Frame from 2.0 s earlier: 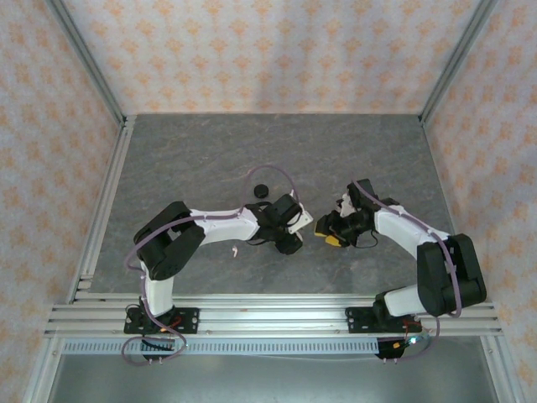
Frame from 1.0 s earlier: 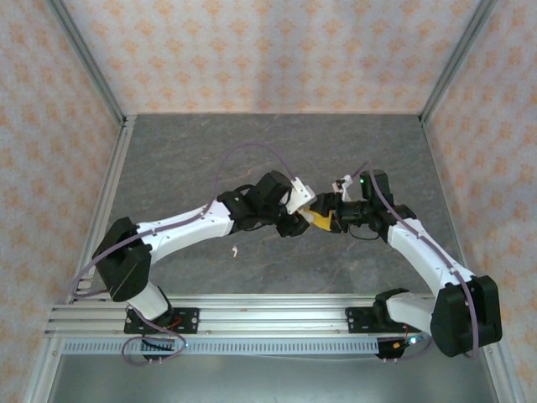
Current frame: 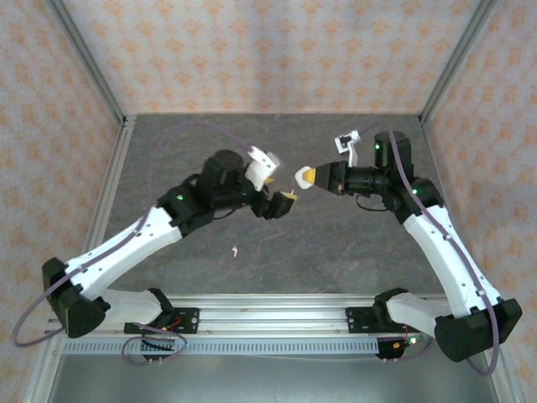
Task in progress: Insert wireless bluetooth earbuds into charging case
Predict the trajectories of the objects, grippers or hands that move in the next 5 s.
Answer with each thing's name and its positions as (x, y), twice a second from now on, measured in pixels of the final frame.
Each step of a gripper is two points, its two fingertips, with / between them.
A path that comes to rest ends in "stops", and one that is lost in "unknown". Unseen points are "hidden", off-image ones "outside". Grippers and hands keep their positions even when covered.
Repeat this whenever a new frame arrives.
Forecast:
white charging case: (305, 177) (289, 176) (284, 185) (282, 182) (287, 184) (286, 177) (280, 167) (281, 158) (284, 153) stops
robot's left gripper: (277, 176)/(294, 197) (275, 177)/(283, 193) (279, 185)/(282, 192) (278, 188)/(279, 188) (281, 184)/(281, 184) (280, 180)/(280, 180) (275, 172)/(275, 172) (275, 163)/(275, 163) (281, 159)/(282, 160) (282, 155)/(282, 156) (279, 155)/(286, 160)
robot's right gripper: (306, 180)/(307, 179) (293, 179)/(294, 177) (285, 188)/(285, 186) (284, 188)/(285, 187) (281, 171)/(281, 171) (283, 159)/(283, 163) (289, 153)/(291, 159) (288, 153)/(290, 162) (284, 151)/(284, 160) (284, 151)/(284, 156) (285, 158)/(286, 160)

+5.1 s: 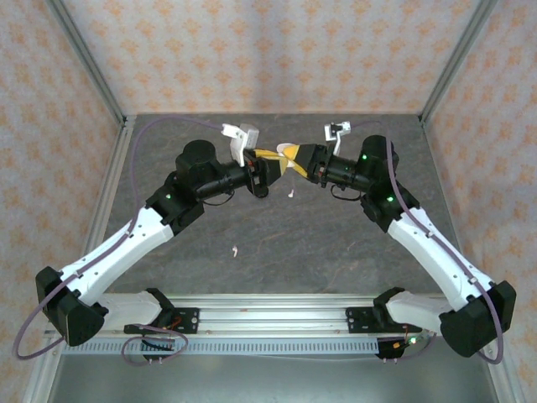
white charging case: (286, 155) (288, 155) (290, 155) (292, 153) (293, 150) (294, 146) (294, 147) (293, 149) (292, 152) (290, 154) (288, 157)
robot's left gripper: (280, 155)/(286, 160) (287, 155)/(290, 158) (293, 153)/(295, 155) (293, 155)/(295, 156) (290, 152)/(291, 153) (290, 152)/(296, 159) (292, 153)/(298, 160) (292, 154)/(298, 161) (292, 156)/(300, 163) (291, 158)/(300, 165) (286, 160)/(297, 169)
robot's right gripper: (285, 158)/(287, 160) (288, 156)/(289, 158) (288, 151)/(291, 155) (288, 146)/(290, 155) (290, 147)/(290, 152) (290, 144)/(290, 149) (290, 146)/(289, 150) (289, 148)/(289, 152) (288, 151)/(288, 155) (286, 154)/(286, 158) (283, 159)/(283, 163)

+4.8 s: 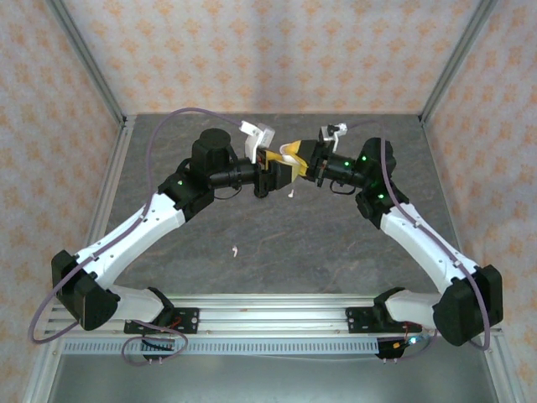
white charging case: (289, 156) (286, 159) (288, 158) (281, 158) (262, 160) (235, 178) (207, 197) (195, 206) (195, 209) (199, 210) (206, 208)
white earbud: (235, 251) (235, 251) (235, 251) (235, 251) (235, 251) hidden hidden (235, 251) (235, 251) (238, 251) (255, 240)
robot's left gripper: (289, 160)/(299, 168) (286, 159)/(295, 166) (291, 157)/(295, 160) (286, 161)/(290, 164) (258, 163)/(262, 167) (223, 185)/(226, 188) (194, 206)/(198, 208) (192, 212)/(195, 215) (192, 215)/(195, 218) (197, 216)/(200, 218) (202, 214)/(205, 217)
robot's right gripper: (285, 156)/(285, 160) (283, 159)/(283, 163) (286, 155)/(286, 160) (285, 159)/(287, 165) (288, 162)/(293, 168) (258, 218)/(267, 219) (236, 260)/(246, 256) (229, 256)/(239, 252) (230, 255)/(239, 251) (234, 252)/(239, 250) (255, 242)/(256, 242)

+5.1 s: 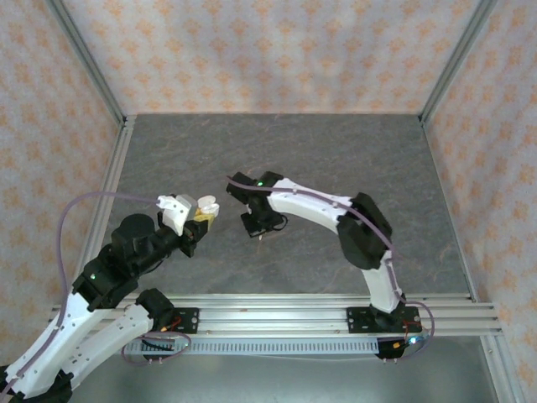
white charging case: (208, 207) (234, 192) (242, 183) (250, 174) (254, 171) stops
white earbud: (260, 237) hidden hidden (258, 170) (255, 170) (252, 170) (250, 171) (252, 174) (253, 175) stops
robot's left gripper: (205, 212)/(209, 214) (231, 197)/(233, 199) (244, 180)/(247, 182) (250, 176)/(253, 179) stops
robot's right gripper: (258, 235)/(259, 234) (270, 189)/(271, 188) (273, 164)/(275, 162) (262, 167)/(263, 166) (254, 172)/(255, 171) (252, 170)/(253, 169) (252, 170)/(252, 169) (254, 176)/(254, 175) (253, 179)/(254, 176) (252, 183)/(258, 172) (253, 183)/(263, 166)

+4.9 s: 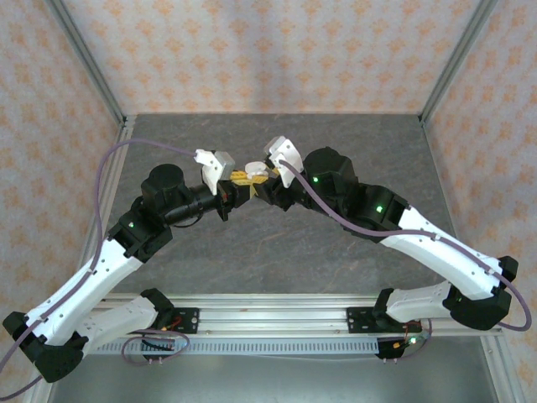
robot's right gripper: (253, 183)/(262, 167) (249, 181)/(262, 163) (246, 177)/(260, 158) (261, 157)/(270, 149) (262, 165)/(265, 163) (261, 170)/(263, 169) (261, 174)/(262, 173) (256, 176)/(257, 175) (255, 178)/(256, 177) (253, 177)/(255, 176) (259, 168)/(263, 165)

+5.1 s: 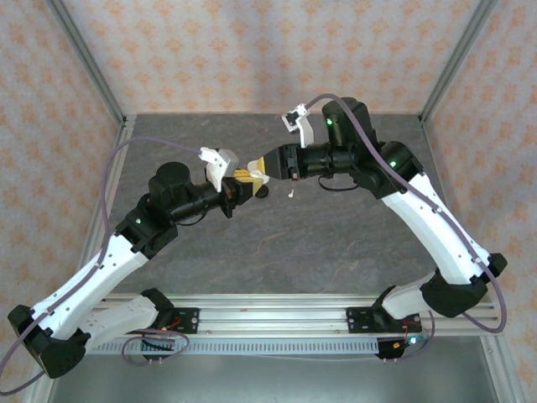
white charging case: (258, 171) (258, 171) (262, 172) (264, 171) (263, 174) (258, 184) (255, 192) stops
white earbud: (257, 174) (257, 174) hidden hidden (264, 174) (259, 183) (256, 191) stops
white earbud: (291, 194) (291, 194) (291, 194) (291, 194) (291, 194) (291, 194) (292, 196) (295, 200) (296, 204) (297, 208) (297, 211)
robot's left gripper: (256, 176)/(258, 179) (256, 176)/(258, 179) (260, 177)/(262, 180) (263, 175)/(265, 177) (260, 178)/(262, 180) (255, 189)/(257, 191) (249, 198)/(252, 200) (248, 199)/(250, 201) (251, 200)/(253, 202) stops
robot's right gripper: (258, 170)/(265, 166) (259, 178)/(265, 173) (258, 178)/(263, 175) (259, 177)/(264, 173) (287, 147)/(294, 146) (287, 170)/(291, 170) (279, 183)/(282, 183) (287, 192)/(290, 192) (299, 209)/(304, 209) (300, 209)/(306, 209) (289, 199)/(299, 197)

